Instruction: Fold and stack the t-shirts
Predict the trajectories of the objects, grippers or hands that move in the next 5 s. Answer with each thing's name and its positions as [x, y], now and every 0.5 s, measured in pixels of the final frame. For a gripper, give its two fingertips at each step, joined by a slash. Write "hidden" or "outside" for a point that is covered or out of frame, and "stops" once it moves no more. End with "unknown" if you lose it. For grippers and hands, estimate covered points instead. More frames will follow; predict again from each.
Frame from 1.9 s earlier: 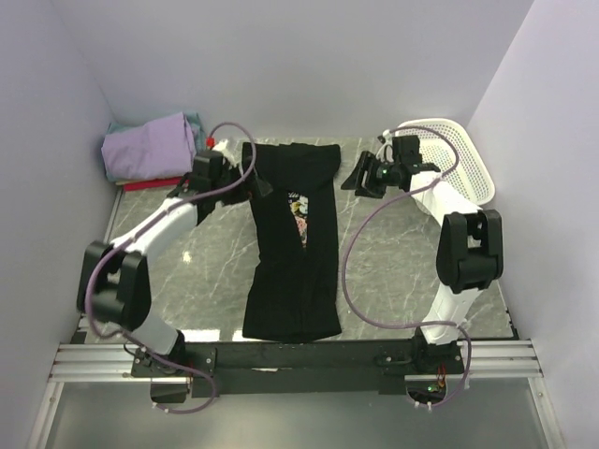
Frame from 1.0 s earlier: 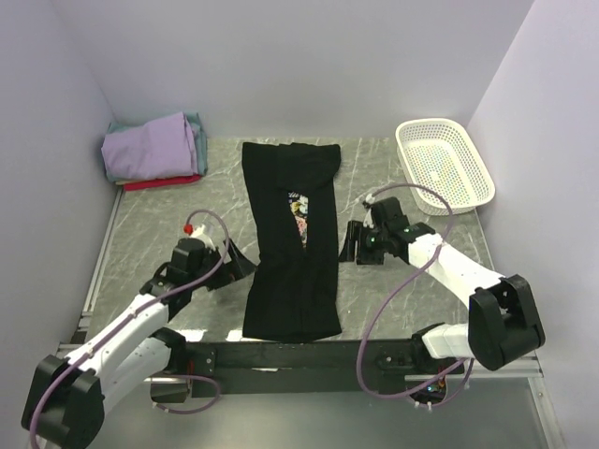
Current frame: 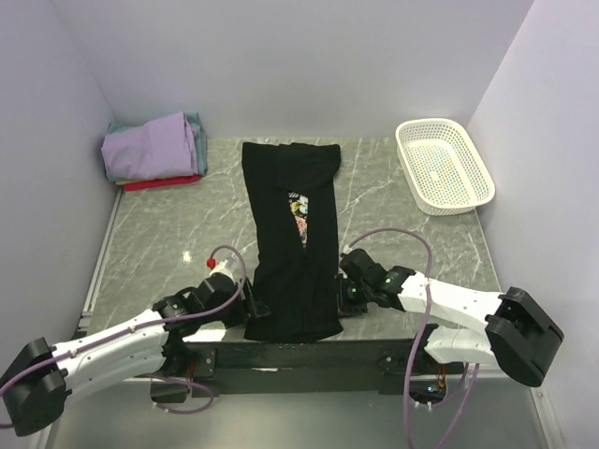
black t-shirt with floral print: [293, 241] [296, 249] [296, 252] [296, 252] [296, 252] [296, 252] [294, 257] [293, 252] [292, 239] [292, 225] [292, 218]
robot's left gripper: [252, 318]/[269, 310] [257, 330]/[257, 330] [248, 333]/[267, 325] [256, 337]/[271, 331] [248, 341]/[269, 334] [248, 342]/[256, 338] [255, 350]/[255, 350] [260, 339]/[260, 339] [256, 303]/[256, 303] [251, 252]/[251, 252] [253, 238]/[253, 238]
robot's right gripper: [329, 316]/[333, 317] [343, 326]/[343, 326] [344, 331]/[361, 334] [337, 329]/[354, 333] [335, 331]/[351, 334] [336, 332]/[351, 336] [343, 336]/[343, 336] [336, 317]/[336, 317] [337, 281]/[337, 281] [333, 244]/[333, 244] [331, 232]/[331, 232]

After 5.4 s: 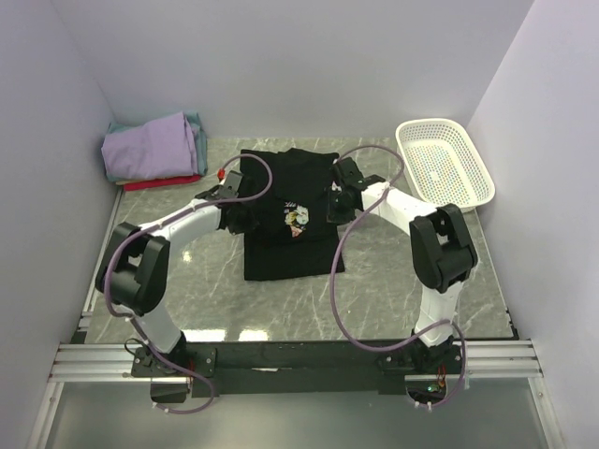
robot's left gripper: [251, 229]/[251, 229] [238, 212]/[259, 204] [243, 211]/[268, 203] [253, 250]/[277, 244] [261, 231]/[286, 225] [249, 222]/[274, 216] [232, 216]/[259, 210] [247, 210]/[272, 204] [263, 210]/[266, 209] [252, 212]/[272, 207] [244, 208]/[265, 204]
robot's right gripper: [330, 225]/[330, 225] [331, 191]/[338, 192] [319, 218]/[326, 218] [314, 246]/[322, 246] [310, 239]/[318, 239] [313, 209]/[321, 209] [325, 194]/[333, 195] [317, 208]/[325, 209] [317, 208]/[325, 209] [317, 213]/[325, 214] [317, 214]/[325, 215]

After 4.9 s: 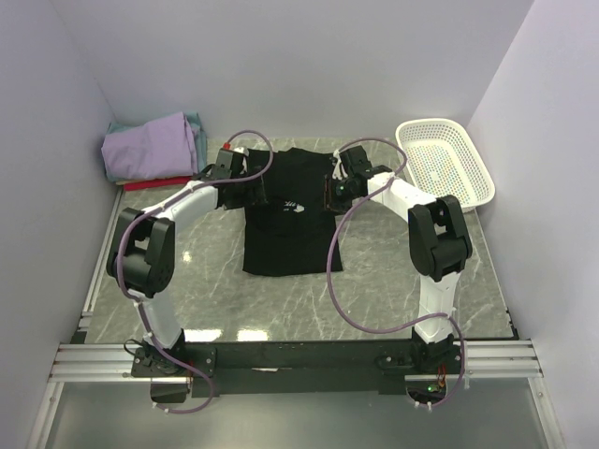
robot's left gripper: [244, 206]/[267, 201] [250, 213]/[260, 211] [255, 214]/[255, 214] [248, 205]/[250, 205] [233, 212]/[253, 208] [233, 212]/[252, 208] [234, 211]/[254, 207] [237, 212]/[257, 208] [238, 212]/[258, 208] [238, 212]/[258, 208] [236, 218]/[258, 213]
robot's right gripper: [317, 214]/[325, 215] [317, 214]/[325, 215] [317, 215]/[325, 216] [318, 219]/[326, 220] [327, 221]/[327, 221] [334, 218]/[334, 218] [333, 214]/[342, 215] [322, 210]/[332, 211] [325, 213]/[325, 213] [333, 207]/[333, 207] [333, 211]/[345, 212]

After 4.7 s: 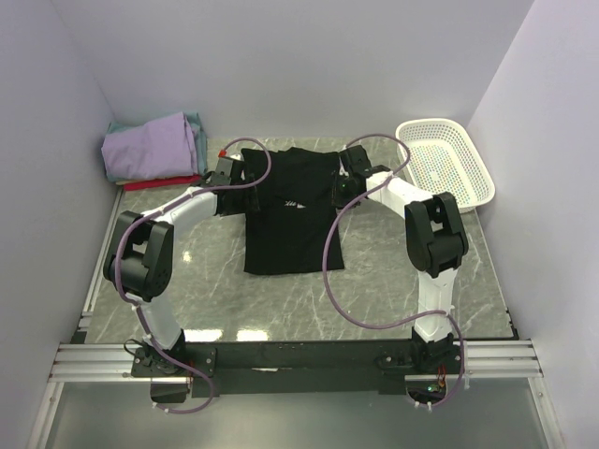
black t-shirt with floral print: [292, 210] [291, 211] [291, 211] [291, 212] [292, 219] [297, 237] [299, 245] [301, 253] stops
robot's left gripper: [238, 212]/[258, 208] [233, 228]/[256, 222] [237, 263]/[258, 256] [249, 265]/[265, 259] [258, 271]/[258, 271] [255, 295]/[255, 295] [242, 304]/[266, 296] [265, 227]/[292, 223] [280, 190]/[302, 186] [285, 190]/[304, 186] [287, 194]/[305, 190]
robot's right gripper: [331, 206]/[337, 207] [338, 216]/[352, 217] [340, 254]/[353, 256] [331, 257]/[343, 260] [337, 268]/[337, 268] [342, 296]/[342, 296] [352, 284]/[370, 289] [367, 246]/[387, 252] [363, 235]/[382, 241] [360, 228]/[377, 234] [359, 227]/[377, 234]

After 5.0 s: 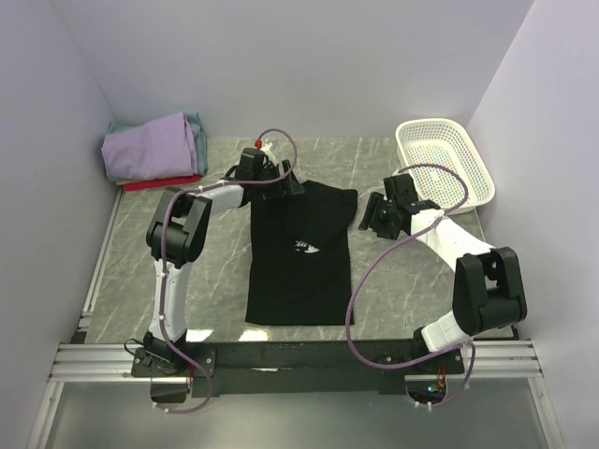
robot's left gripper: [288, 194]/[305, 190] [291, 194]/[305, 191] [303, 194]/[304, 194] [296, 195]/[296, 195] [290, 186]/[290, 186] [282, 201]/[282, 201] [267, 202]/[290, 194] [271, 217]/[294, 210] [275, 229]/[294, 222] [284, 228]/[291, 225] [288, 227]/[288, 227]

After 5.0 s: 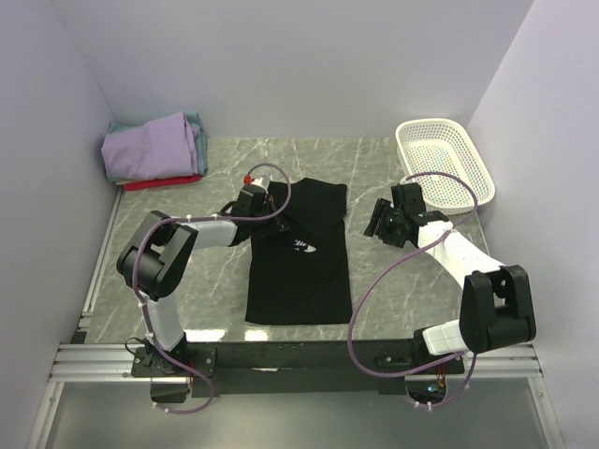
black t-shirt with floral print: [299, 254] [299, 254] [299, 254] [299, 254] [299, 254] [299, 254] [299, 254] [299, 256] [299, 244] [299, 232] [299, 228]
robot's left gripper: [288, 226]/[288, 226] [283, 238]/[283, 238] [262, 247]/[288, 237] [246, 274]/[272, 265] [244, 314]/[269, 305] [256, 320]/[281, 310] [268, 323]/[273, 321] [271, 320]/[271, 320] [274, 303]/[274, 303] [260, 243]/[260, 243] [272, 205]/[272, 205]
robot's right gripper: [365, 233]/[383, 240] [365, 236]/[383, 243] [365, 240]/[384, 247] [358, 275]/[375, 281] [345, 301]/[362, 306] [339, 307]/[354, 313] [341, 315]/[341, 315] [343, 308]/[343, 308] [345, 284]/[345, 284] [337, 229]/[337, 229] [332, 198]/[332, 198]

